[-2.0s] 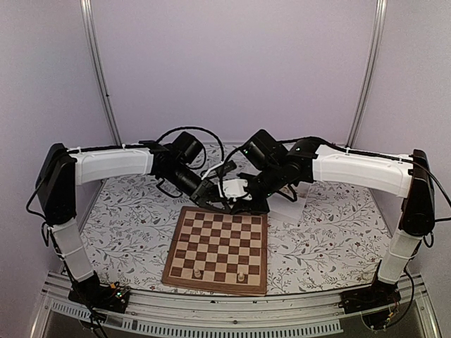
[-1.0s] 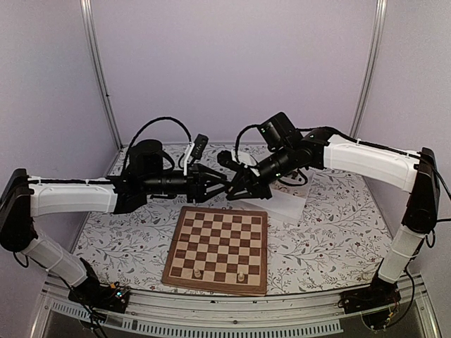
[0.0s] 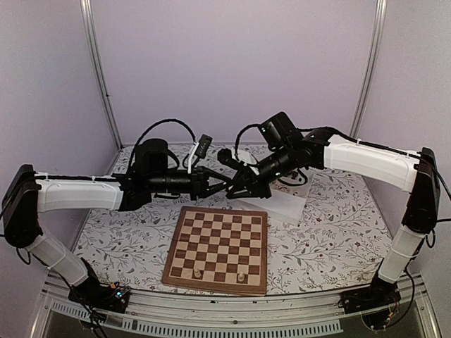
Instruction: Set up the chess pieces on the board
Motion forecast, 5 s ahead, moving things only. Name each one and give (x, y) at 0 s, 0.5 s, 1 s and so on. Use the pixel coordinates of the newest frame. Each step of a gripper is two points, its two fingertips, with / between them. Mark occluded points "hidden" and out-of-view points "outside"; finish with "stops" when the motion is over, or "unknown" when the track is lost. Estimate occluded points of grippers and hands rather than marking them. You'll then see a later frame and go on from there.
light wooden pawn: (228, 189) (226, 188) hidden (181, 257) (181, 260) (180, 262) (179, 262) hidden (178, 261) stops
robot's left gripper: (231, 182)/(232, 184) (225, 181)/(227, 182) (195, 215)/(197, 217) (187, 247)/(189, 249) (183, 254)/(185, 256) (181, 256)/(183, 258) (179, 257)/(182, 258) (178, 260)/(184, 265) (180, 224)/(196, 237) (197, 154)/(216, 163) (210, 164)/(226, 172)
robot's right gripper: (228, 195)/(228, 192) (230, 205)/(230, 189) (264, 211)/(266, 196) (264, 206)/(266, 190) (264, 206)/(266, 190) (264, 206)/(266, 190) (263, 207)/(266, 191) (263, 207)/(266, 191) (265, 188)/(270, 170) (282, 167)/(289, 157) (277, 177)/(281, 174)

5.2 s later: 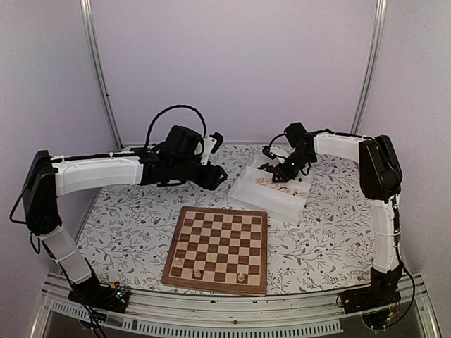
light wooden pawn: (268, 183) (268, 183) (268, 183) (269, 178) (270, 171) (271, 170) (271, 168) (270, 166) (265, 166) (260, 165) hidden
robot's left gripper: (210, 169)/(226, 177) (212, 171)/(227, 179) (214, 172)/(229, 180) (215, 173)/(230, 181) (224, 176)/(237, 182) (243, 167)/(256, 167) (254, 163)/(263, 159) (262, 162)/(267, 159) (265, 155)/(267, 154) (257, 167)/(259, 166) (236, 178)/(238, 179)
robot's right gripper: (275, 181)/(279, 177) (270, 177)/(273, 173) (270, 186)/(274, 180) (272, 186)/(274, 184) (277, 176)/(279, 174) (279, 178)/(280, 176) (278, 172)/(279, 170) (277, 172)/(278, 170) (282, 171)/(283, 169) (288, 179)/(289, 177) (288, 186)/(289, 185)

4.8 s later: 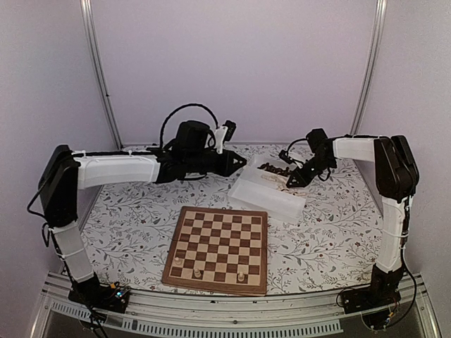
light wooden pawn: (285, 188) (285, 188) (285, 188) (285, 188) (285, 188) (285, 188) (285, 188) (285, 188) (285, 185) (285, 172) (280, 171)
tall light wooden chess piece: (281, 186) (281, 186) (281, 186) (281, 186) (281, 186) (281, 186) (281, 186) (281, 186) (283, 183) (288, 171) hidden
robot's left gripper: (243, 163)/(245, 163) (207, 214)/(209, 216) (194, 237)/(195, 238) (192, 248)/(194, 250) (190, 256)/(192, 258) (191, 259)/(193, 261) (187, 260)/(192, 265) (191, 243)/(198, 252) (199, 202)/(211, 209) (247, 161)/(258, 160) (264, 161)/(273, 157)
robot's right gripper: (288, 185)/(289, 184) (288, 188)/(289, 187) (288, 188)/(289, 186) (288, 188)/(289, 186) (288, 188)/(289, 186) (288, 188)/(289, 186) (288, 188)/(289, 186) (288, 188)/(289, 186) (288, 188)/(289, 186) (288, 177)/(289, 175) (285, 177)/(286, 176)

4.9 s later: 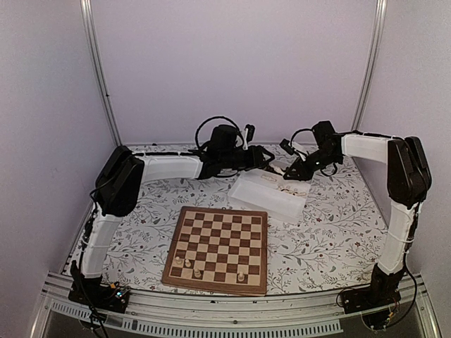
light wooden pawn: (280, 171) (278, 170) (278, 170) (278, 171) hidden hidden hidden hidden hidden hidden (199, 265)
robot's left gripper: (263, 160)/(272, 157) (267, 162)/(274, 159) (271, 161)/(274, 159) (272, 161)/(273, 160) (243, 157)/(245, 157) (223, 226)/(225, 229) (210, 243)/(211, 245) (206, 257)/(207, 259) (203, 261)/(205, 264) (203, 260)/(205, 263) (201, 256)/(206, 264)

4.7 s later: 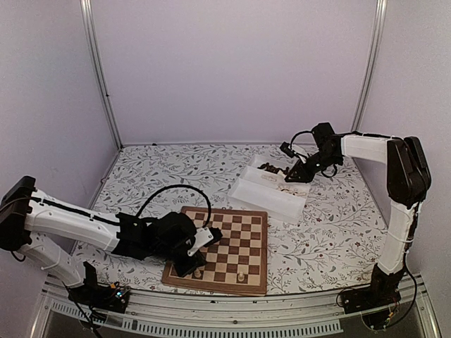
tall light wooden chess piece: (283, 175) (283, 175) (268, 181) (258, 192) (256, 194) (257, 193) (259, 184) (259, 155) (259, 154) (258, 154) (248, 161)
robot's left gripper: (203, 259)/(205, 264) (202, 244)/(208, 255) (223, 182)/(234, 187) (244, 187)/(255, 189) (244, 189)/(253, 189) (253, 192)/(256, 192) (251, 183)/(254, 182) (251, 156)/(253, 156) (256, 153)/(258, 152) (258, 150)/(261, 150) (194, 131)/(207, 132)
robot's right gripper: (286, 180)/(288, 178) (286, 181)/(288, 179) (270, 186)/(271, 184) (261, 195)/(261, 193) (259, 199)/(259, 196) (260, 198)/(259, 196) (269, 168)/(270, 159) (268, 154)/(267, 152) (265, 152)/(263, 151) (264, 151)/(264, 150) (259, 159)/(259, 157)

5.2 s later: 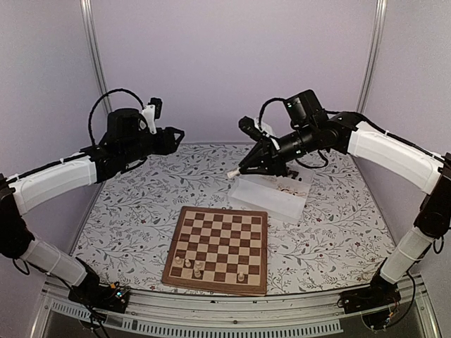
tall light wooden chess piece: (235, 173) (221, 246) (223, 271) (221, 272) stops
robot's left gripper: (170, 134)/(184, 134) (146, 137)/(159, 136) (146, 137)/(159, 136) (147, 138)/(159, 136) (149, 139)/(160, 137) (149, 140)/(161, 138) (153, 138)/(164, 137) (192, 144)/(202, 148) (210, 159)/(219, 163) (211, 162)/(221, 166) (212, 164)/(221, 168)
robot's right gripper: (241, 172)/(241, 168) (223, 244)/(222, 240) (225, 270)/(223, 266) (222, 272)/(220, 268) (222, 274)/(220, 269) (222, 276)/(218, 267) (227, 248)/(222, 231) (279, 164)/(282, 156) (285, 180)/(288, 178) (280, 182)/(283, 180) (279, 191)/(284, 187)

